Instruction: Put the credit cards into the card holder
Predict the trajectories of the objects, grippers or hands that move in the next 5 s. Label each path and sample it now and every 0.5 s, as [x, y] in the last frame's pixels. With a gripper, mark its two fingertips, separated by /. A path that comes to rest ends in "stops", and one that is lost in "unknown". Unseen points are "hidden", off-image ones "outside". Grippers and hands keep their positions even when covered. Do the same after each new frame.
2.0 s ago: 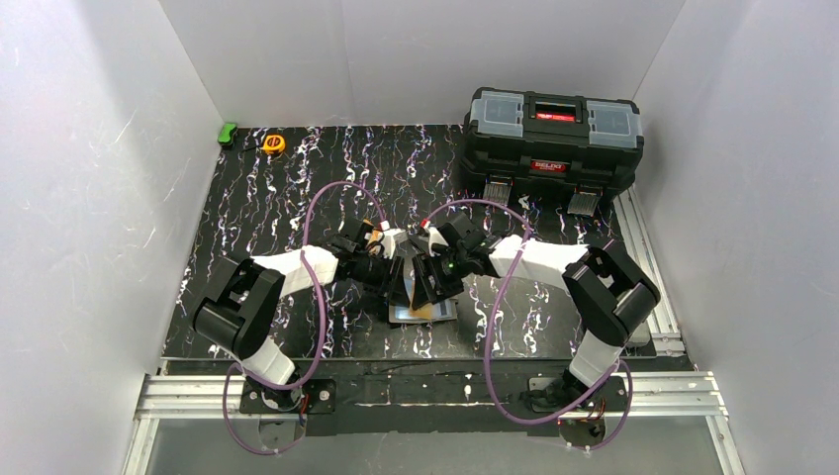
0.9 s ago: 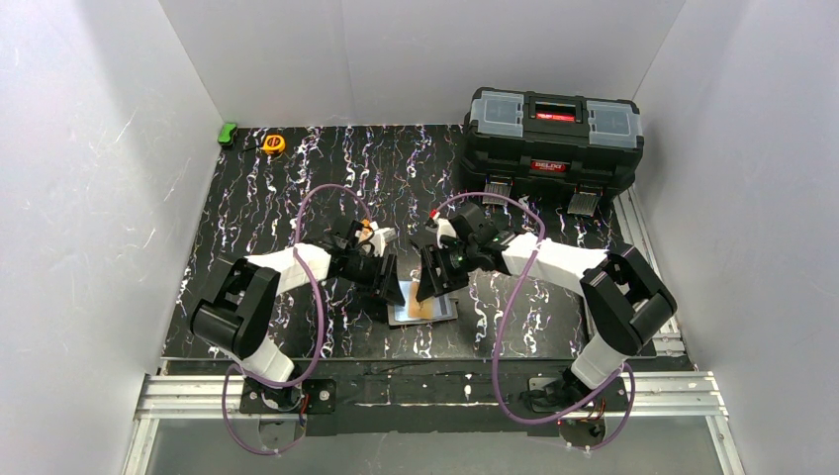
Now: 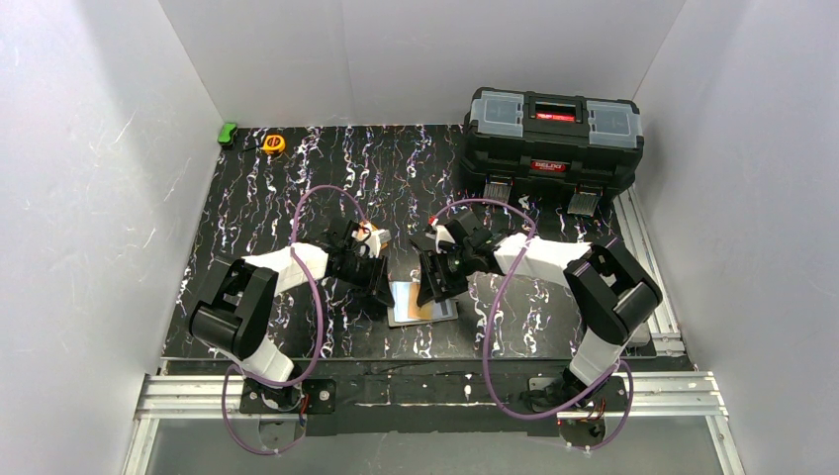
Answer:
robot's left gripper: [390, 304]/[393, 305] [390, 303]/[394, 304] [390, 303]/[395, 303] [390, 302]/[395, 303] [390, 302]/[394, 302] [390, 302]/[395, 302] [390, 302]/[396, 303] [396, 300]/[397, 300] [392, 301]/[399, 301] [380, 285]/[398, 289] [375, 209]/[387, 238]
robot's right gripper: [417, 302]/[435, 300] [412, 298]/[429, 297] [403, 299]/[419, 297] [407, 294]/[423, 293] [414, 300]/[431, 298] [407, 306]/[424, 303] [402, 303]/[419, 300] [406, 302]/[425, 299] [415, 284]/[436, 281] [427, 219]/[450, 218] [447, 202]/[448, 202]

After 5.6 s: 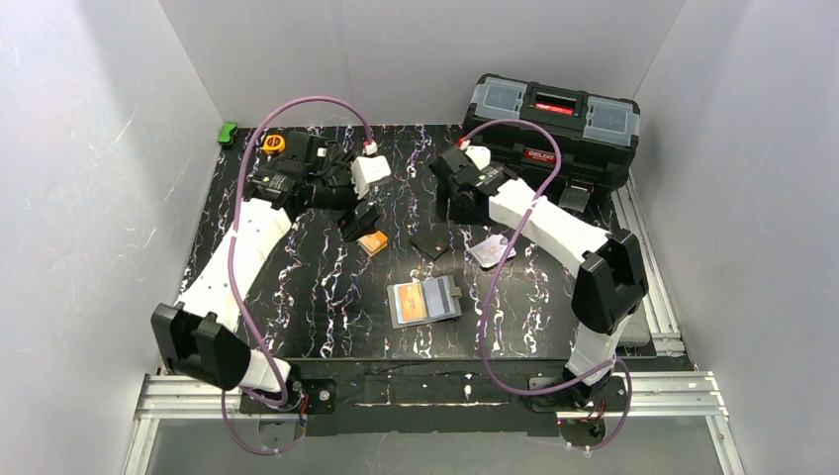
robot's left gripper: [365, 194]/[377, 230] [370, 203]/[384, 230] [387, 208]/[397, 232] [399, 202]/[406, 229] [414, 210]/[416, 239] [421, 215]/[420, 244] [421, 222]/[419, 250] [421, 222]/[419, 250] [423, 220]/[421, 248] stops
robot's right gripper: [450, 217]/[485, 221] [455, 228]/[488, 229] [430, 234]/[458, 232] [435, 234]/[457, 237] [430, 230]/[449, 234] [432, 232]/[449, 236] [430, 232]/[447, 236] stops

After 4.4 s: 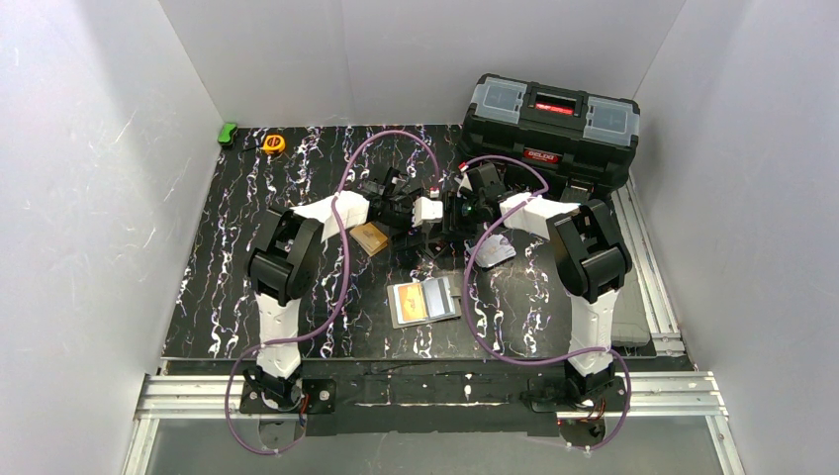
black credit card: [430, 245] [430, 245] [434, 242] [436, 241] [439, 240] [439, 239] [439, 239] [439, 240] [441, 240] stops
robot's left gripper: [423, 220]/[422, 248] [424, 218]/[424, 245] [426, 213]/[426, 239] [426, 213]/[426, 239] [417, 214]/[418, 239] [418, 204]/[422, 228] [421, 209]/[424, 233] [423, 210]/[426, 234] [429, 212]/[432, 236] [437, 213]/[439, 236] [437, 212]/[440, 235]
robot's right gripper: [429, 235]/[443, 238] [427, 235]/[442, 239] [430, 236]/[444, 240] [434, 234]/[447, 239] [436, 228]/[451, 234] [434, 224]/[446, 230] [432, 226]/[443, 232] [431, 228]/[442, 234] [433, 227]/[444, 234] [434, 228]/[445, 234] [447, 232]/[456, 236]

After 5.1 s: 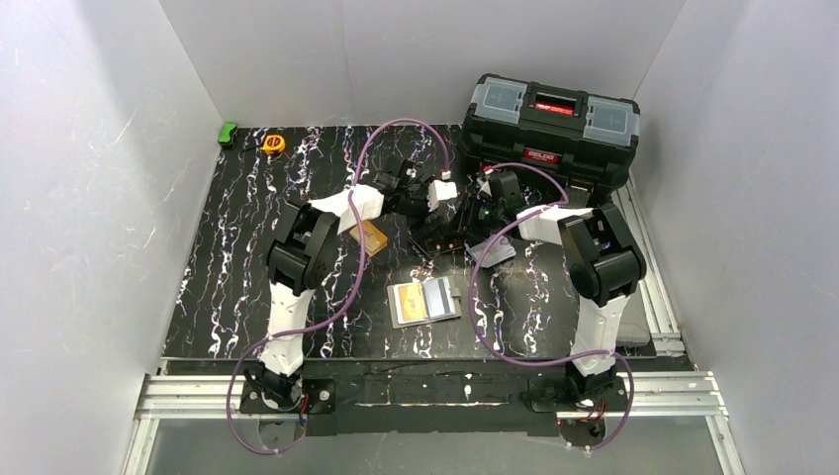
black credit card: [447, 241] [456, 243] [449, 232] [437, 220] stops
robot's left gripper: [437, 212]/[440, 236] [436, 213]/[438, 237] [420, 216]/[425, 240] [416, 198]/[424, 222] [424, 204]/[429, 213] [423, 209]/[426, 213] [422, 212]/[423, 213] stops
robot's right gripper: [445, 231]/[454, 235] [456, 237]/[461, 239] [455, 235]/[457, 236] [445, 220]/[445, 220] [444, 221]/[444, 221] [441, 218]/[441, 218] [442, 212]/[442, 212] [442, 214]/[442, 214] [443, 215]/[443, 215] [454, 211]/[456, 212] [448, 201]/[454, 204]

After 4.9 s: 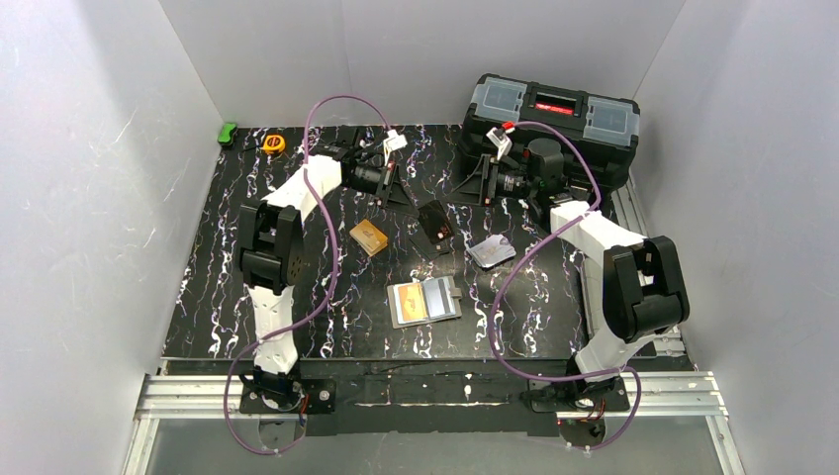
black credit card: [437, 220] [439, 222] [439, 222] [439, 222] [439, 222] [438, 222] [435, 223] [432, 222] [430, 222] [430, 226] [438, 244]
robot's left gripper: [421, 214]/[421, 214] [423, 213]/[423, 213] [423, 215]/[423, 215] [423, 215]/[423, 215] [423, 215]/[423, 215] [422, 215]/[422, 215] [423, 212]/[423, 212] [425, 207]/[425, 207] [417, 210]/[417, 210] [419, 226]/[419, 226] [416, 225]/[427, 233]
robot's right gripper: [444, 197]/[449, 198] [442, 198]/[444, 199] [444, 191]/[444, 191] [443, 195]/[443, 196] [442, 199]/[442, 199] [441, 202]/[441, 202] [439, 212]/[439, 213] [439, 215]/[439, 215] [449, 220]/[449, 220] [466, 220]/[466, 220] [462, 233]/[462, 233]

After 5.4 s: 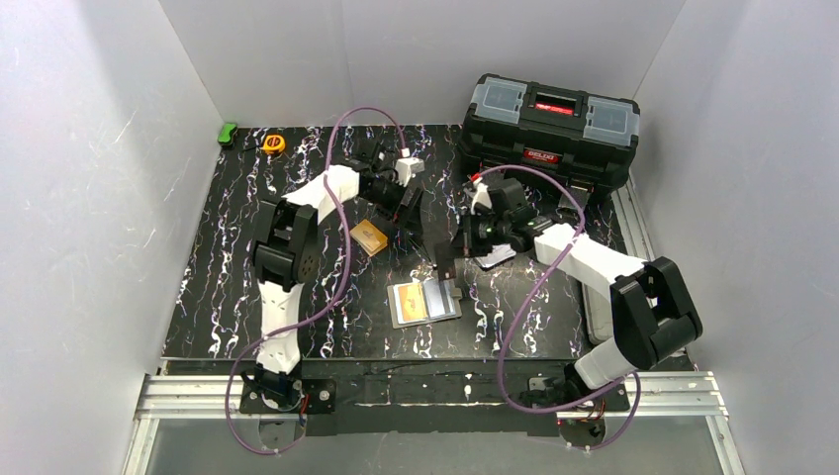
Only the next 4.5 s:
black credit card: [444, 260] [449, 283] [450, 295] [448, 295] [446, 295] [445, 295] [446, 292] [446, 279] [425, 285] [409, 294]
robot's left gripper: [406, 222]/[422, 233] [383, 255]/[397, 272] [386, 278]/[399, 290] [389, 286]/[400, 294] [393, 289]/[396, 291] [396, 287]/[398, 288] [397, 288]/[397, 288] [395, 281]/[395, 281] [389, 294]/[389, 294] [389, 290]/[389, 290]
robot's right gripper: [445, 254]/[445, 254] [445, 282]/[445, 282] [450, 290]/[450, 290] [448, 289]/[448, 289] [447, 289]/[447, 289] [445, 289]/[445, 289] [445, 287]/[445, 287] [440, 268]/[440, 268] [407, 283]/[407, 283] [413, 300]/[413, 300]

